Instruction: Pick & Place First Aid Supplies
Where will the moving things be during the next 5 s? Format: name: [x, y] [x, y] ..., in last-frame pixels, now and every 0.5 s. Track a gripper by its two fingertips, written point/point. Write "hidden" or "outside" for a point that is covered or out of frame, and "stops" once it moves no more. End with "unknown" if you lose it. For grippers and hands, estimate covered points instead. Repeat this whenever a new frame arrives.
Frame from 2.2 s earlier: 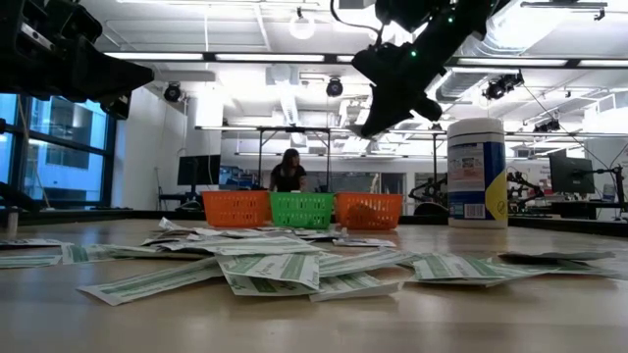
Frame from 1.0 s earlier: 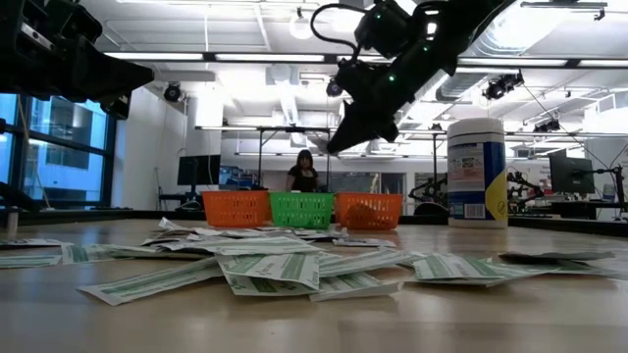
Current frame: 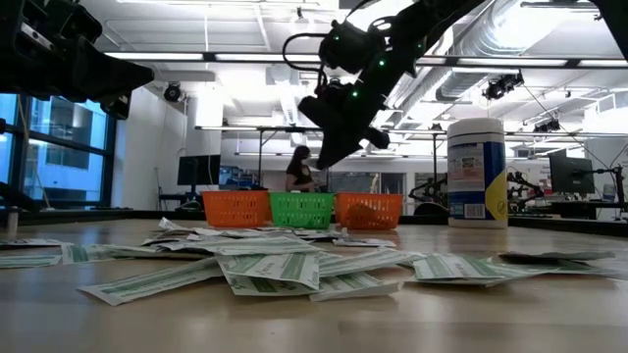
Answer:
small white wipe packet: [317, 168] [316, 173] [313, 183] [310, 195] hidden hidden hidden hidden hidden hidden hidden
flat grey wipe packet: [554, 257] [554, 257] [554, 257] [554, 257] [554, 257] [554, 257] [554, 257] [554, 257] [554, 257] [552, 258] [532, 256]
green and white wrapped bandage: [454, 267] [454, 267] [454, 267] [454, 267] [454, 267] [454, 267] [454, 267] [454, 267] [454, 267] [454, 267] [435, 265]
green and white wrapped bandage: [485, 275] [485, 275] [485, 275] [485, 275] [485, 275] [485, 275] [485, 275] [485, 275] [485, 275] [485, 275] [462, 272]
green and white wrapped bandage: [542, 268] [542, 268] [542, 268] [542, 268] [542, 268] [542, 268] [542, 268] [542, 268] [542, 268] [542, 268] [525, 266]
robot's right gripper: [320, 166]/[320, 166] [321, 172]/[321, 172] [314, 175]/[314, 175] [306, 193]/[309, 193] [297, 186]/[314, 191] [306, 131]/[322, 140] [332, 99]/[344, 111] [455, 125]/[467, 141] [565, 176]/[556, 195] [543, 257]/[509, 253] [520, 281]/[500, 272]

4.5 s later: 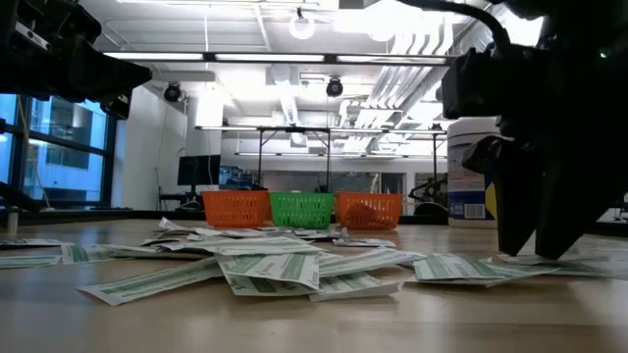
flat grey wipe packet: [552, 258] [532, 256] [521, 255] [516, 254] [510, 253] [479, 226] [430, 180] [384, 145] [346, 153] [308, 161] [302, 184]
green and white wrapped bandage: [454, 267] [435, 265] [427, 265] stops
green and white wrapped bandage: [485, 275] [462, 272] [452, 271] stops
green and white wrapped bandage: [542, 268] [525, 266] [518, 266] stops
robot's right gripper: [543, 257]/[509, 253] [520, 281]/[500, 272] [516, 278]/[510, 275] [524, 281]/[505, 274] [512, 291]/[496, 282] [495, 285]/[494, 284] [431, 207]/[431, 206] [371, 138]/[371, 138] [328, 112]/[328, 112] [288, 137]/[288, 137] [301, 184]/[301, 184]

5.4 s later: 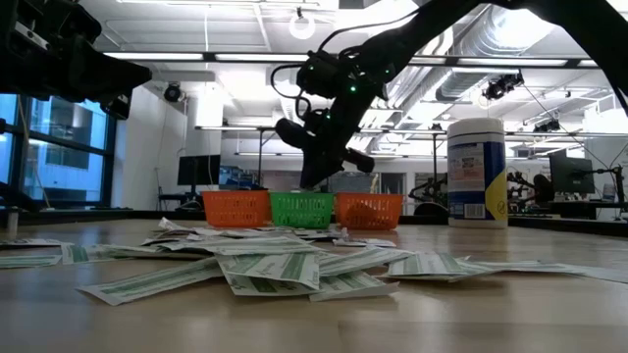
small white wipe packet: [316, 233] [316, 233] [316, 233] [316, 233] [316, 233] [316, 233] [315, 233] [311, 221] [313, 182] [303, 144] [305, 179]
robot's right gripper: [303, 186]/[305, 187] [300, 185]/[306, 188] [296, 170]/[311, 177] [311, 180]/[335, 188] [321, 199]/[346, 203] [313, 232]/[344, 232] [318, 256]/[341, 253] [328, 255]/[329, 255] [328, 187]/[328, 187] [315, 144]/[315, 144] [316, 182]/[316, 182]

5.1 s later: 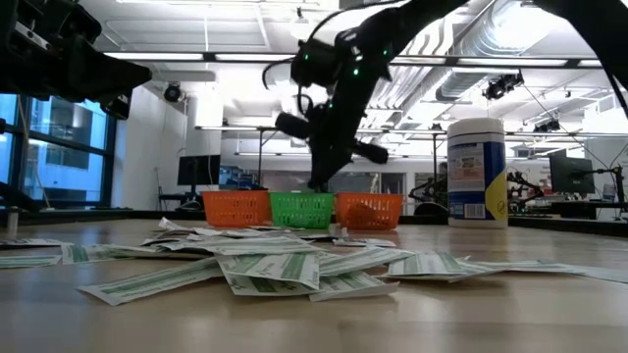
robot's right gripper: [316, 187]/[316, 187] [313, 191]/[313, 191] [307, 187]/[311, 189] [300, 170]/[316, 177] [311, 149]/[326, 157] [406, 156]/[418, 165] [517, 168]/[539, 178] [577, 209]/[609, 222] [626, 251]/[604, 250] outside/[604, 260] outside/[625, 311]

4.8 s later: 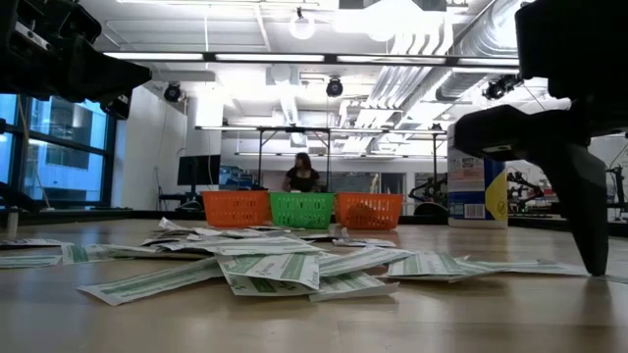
green and white wrapped bandage: [603, 274] [611, 274] [590, 272] [542, 267] [531, 262] [521, 258] [546, 253] [451, 169] [376, 155] [359, 185] [361, 200]
green and white wrapped bandage: [426, 264] [426, 264] [422, 263] [410, 262] stops
green and white wrapped bandage: [450, 271] [450, 271] [446, 270] [434, 267] stops
green and white wrapped bandage: [516, 266] [516, 266] [506, 264] [475, 258] [468, 253] [461, 248] [461, 256] stops
robot's right gripper: outside/[611, 297] outside/[623, 305] [596, 310]/[552, 295] [536, 297]/[512, 285] [538, 305]/[511, 290] [534, 307]/[525, 302] [539, 261]/[539, 261] [448, 150]/[448, 150] [377, 149]/[377, 149] [360, 187]/[360, 187] [361, 198]/[363, 198]

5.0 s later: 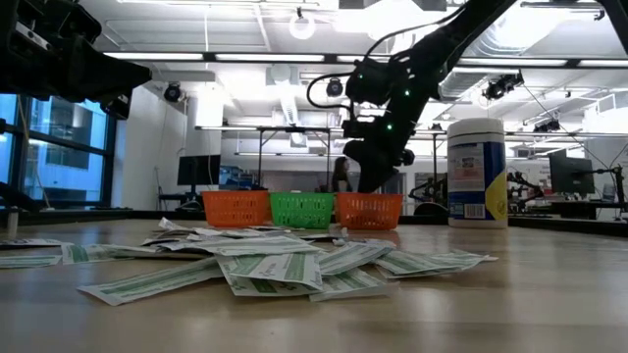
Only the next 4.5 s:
green and white wrapped bandage: [412, 262] [412, 262] [412, 262] [412, 262] [412, 262] [412, 262] [416, 261] [434, 258] [452, 257] [471, 254]
green and white wrapped bandage: [435, 266] [435, 266] [435, 266] [435, 266] [435, 266] [435, 266] [437, 266] [455, 264] [474, 263] [491, 260]
green and white wrapped bandage: [461, 258] [461, 258] [461, 258] [461, 258] [461, 258] [461, 258] [464, 257] [479, 256] [495, 253] [502, 250]
robot's right gripper: [361, 198]/[364, 198] [353, 185]/[364, 185] [354, 139]/[365, 148] [396, 126]/[405, 144] [458, 159]/[476, 181] [440, 206]/[466, 220] [420, 243]/[457, 248] [453, 253]/[483, 248] [479, 281]/[505, 274] [501, 282]/[508, 278]

